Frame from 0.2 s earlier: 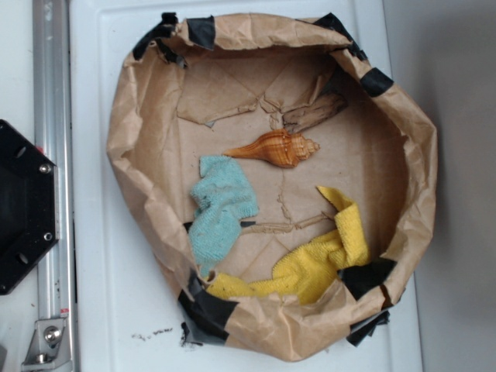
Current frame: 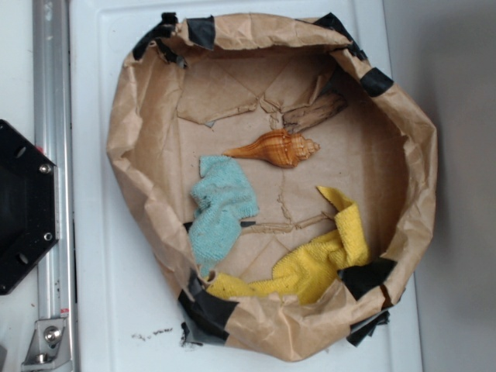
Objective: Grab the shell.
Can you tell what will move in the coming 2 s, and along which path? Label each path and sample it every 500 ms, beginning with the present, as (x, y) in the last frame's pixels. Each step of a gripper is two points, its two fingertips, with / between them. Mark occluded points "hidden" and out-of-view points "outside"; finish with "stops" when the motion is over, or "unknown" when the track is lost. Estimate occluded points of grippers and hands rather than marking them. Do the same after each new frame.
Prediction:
gripper: outside (161, 81)/(171, 217) (260, 97)/(254, 198) (287, 104)/(274, 190) (304, 109)/(285, 186)

